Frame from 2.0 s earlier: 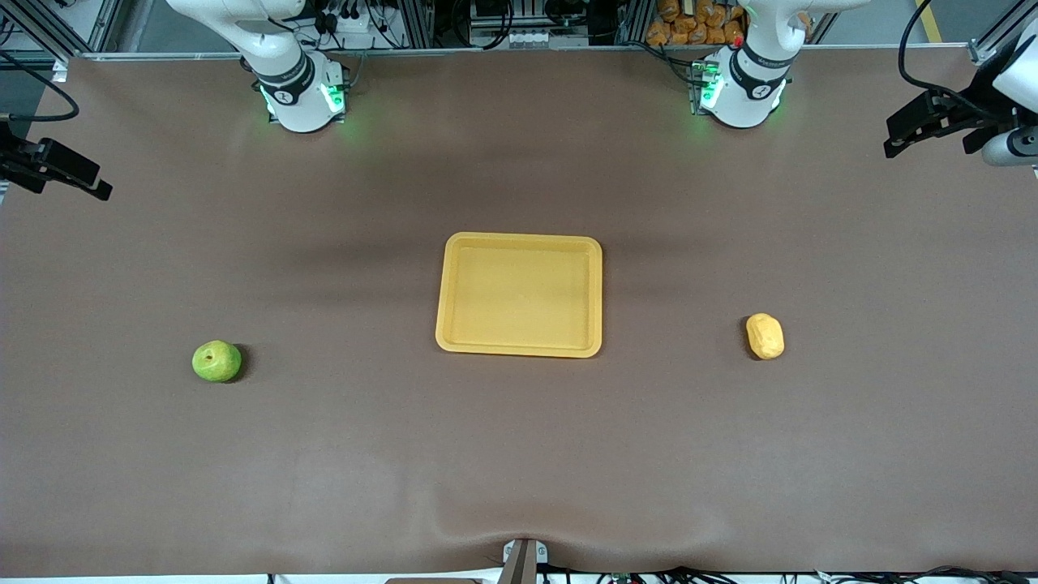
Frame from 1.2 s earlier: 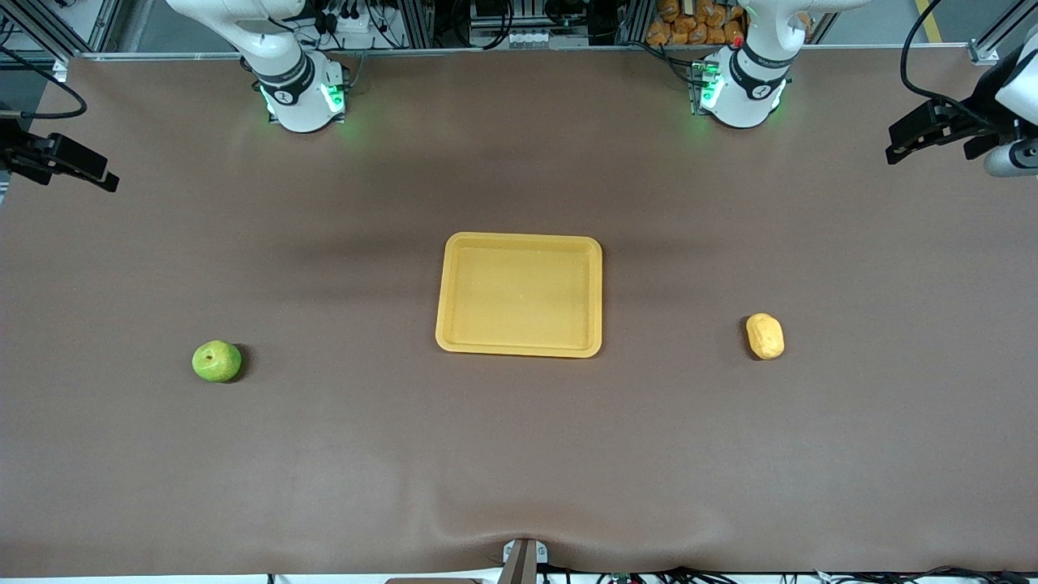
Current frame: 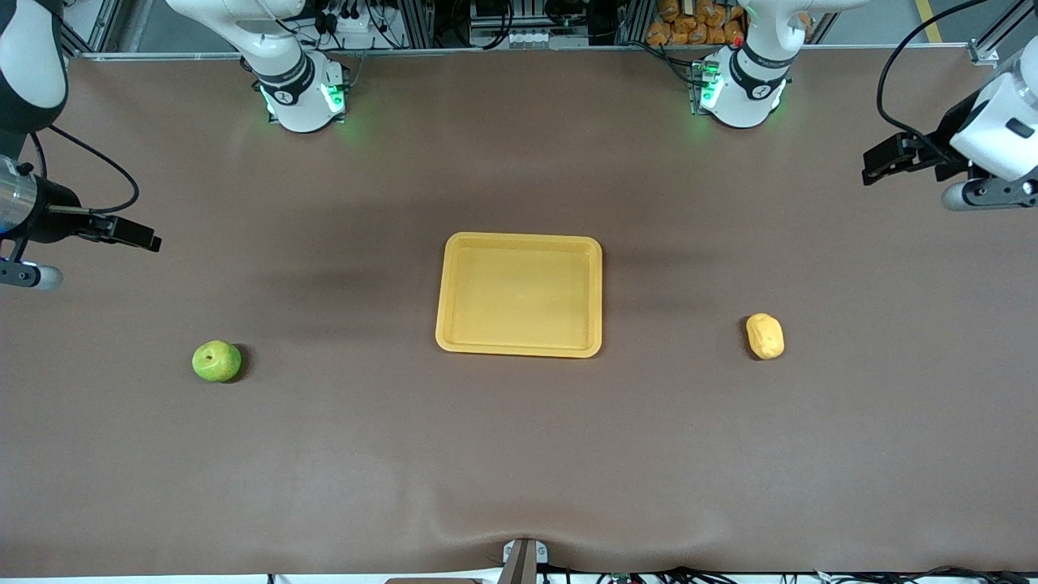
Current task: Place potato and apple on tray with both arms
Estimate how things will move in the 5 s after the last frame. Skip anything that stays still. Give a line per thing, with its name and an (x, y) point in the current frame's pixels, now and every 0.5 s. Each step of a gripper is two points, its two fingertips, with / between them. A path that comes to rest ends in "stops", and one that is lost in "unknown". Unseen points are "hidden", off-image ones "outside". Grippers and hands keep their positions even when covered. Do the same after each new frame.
robot's left gripper: (869, 185)/(938, 180) (845, 206)/(909, 202) (824, 230)/(882, 227) (817, 256)/(870, 252) (797, 281)/(848, 278) (777, 304)/(824, 300) (770, 326)/(814, 322) (766, 342)/(809, 337) (761, 348)/(803, 343) (756, 348)/(794, 343) (756, 345)/(787, 342)
robot's right gripper: (102, 235)/(157, 244) (110, 276)/(161, 281) (149, 324)/(198, 322) (167, 347)/(213, 341) (178, 351)/(222, 347) (180, 357)/(224, 353) (184, 360)/(227, 356) (188, 366)/(231, 361) (189, 370)/(232, 365) (195, 371)/(231, 368) (203, 370)/(240, 366)

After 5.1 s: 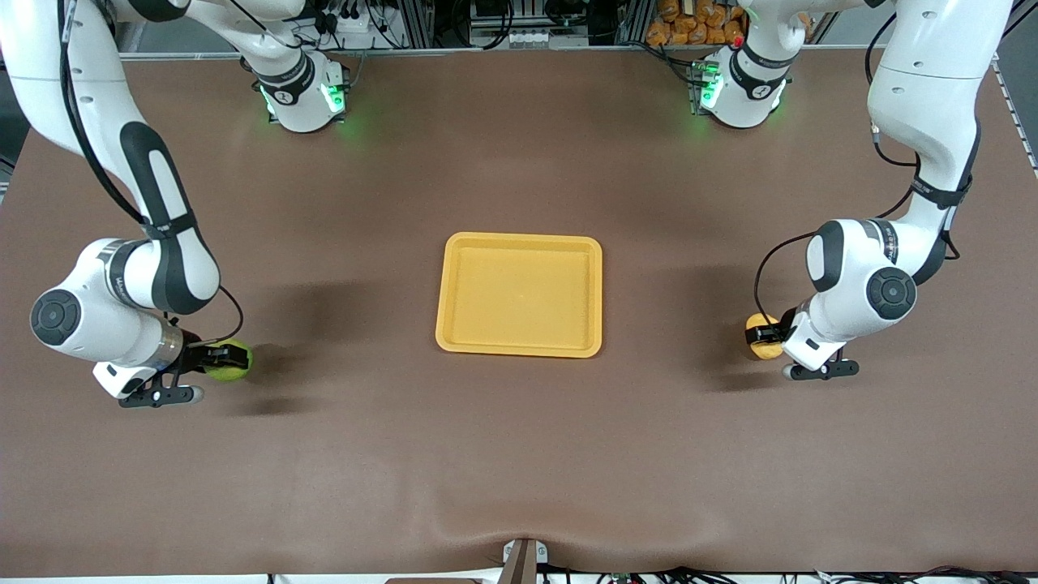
green apple: (227, 360) (265, 339) (327, 320) (394, 302) (441, 291) (458, 291) stops
yellow potato: (764, 336) (765, 337) (719, 326) (664, 313) (612, 302) (586, 298) hidden hidden hidden hidden hidden
robot's left gripper: (756, 345)/(786, 342) (759, 346)/(783, 344) (762, 342)/(787, 339) (678, 326)/(702, 318) (598, 313)/(620, 301) (577, 306)/(600, 297) (561, 299)/(585, 293) (561, 301)/(585, 296) (570, 298)/(594, 296) (567, 297)/(595, 294) (560, 302)/(602, 296)
robot's right gripper: (205, 368)/(242, 365) (242, 346)/(280, 343) (316, 325)/(352, 326) (400, 292)/(436, 303) (425, 285)/(459, 300) (438, 286)/(471, 302) (441, 284)/(477, 302) (428, 288)/(467, 310) (346, 308)/(389, 328) (227, 311)/(276, 320) (139, 289)/(185, 295)

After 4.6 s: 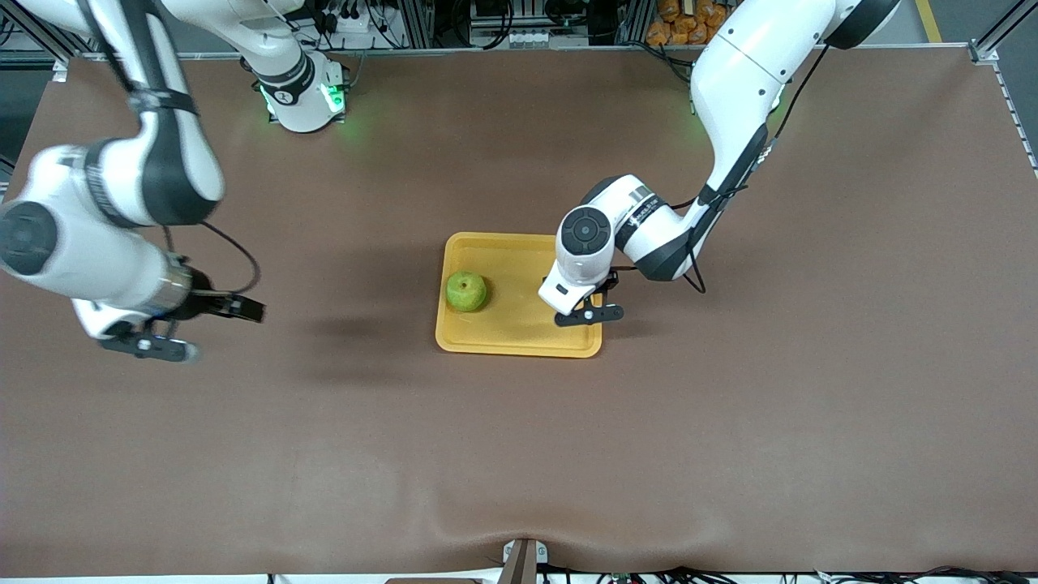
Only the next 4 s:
robot's left gripper: (566, 298)/(597, 294) (563, 302)/(605, 295) (625, 290)/(679, 278) (763, 272)/(831, 262) (855, 264)/(929, 255) (875, 203)/(946, 193) (868, 177)/(938, 167) (870, 179)/(941, 172) (877, 181)/(948, 174)
robot's right gripper: (209, 307)/(259, 316) (132, 284)/(179, 290) (98, 254)/(149, 258) (91, 223)/(147, 226) (81, 198)/(138, 202) (69, 179)/(132, 183) (63, 183)/(127, 181) stops

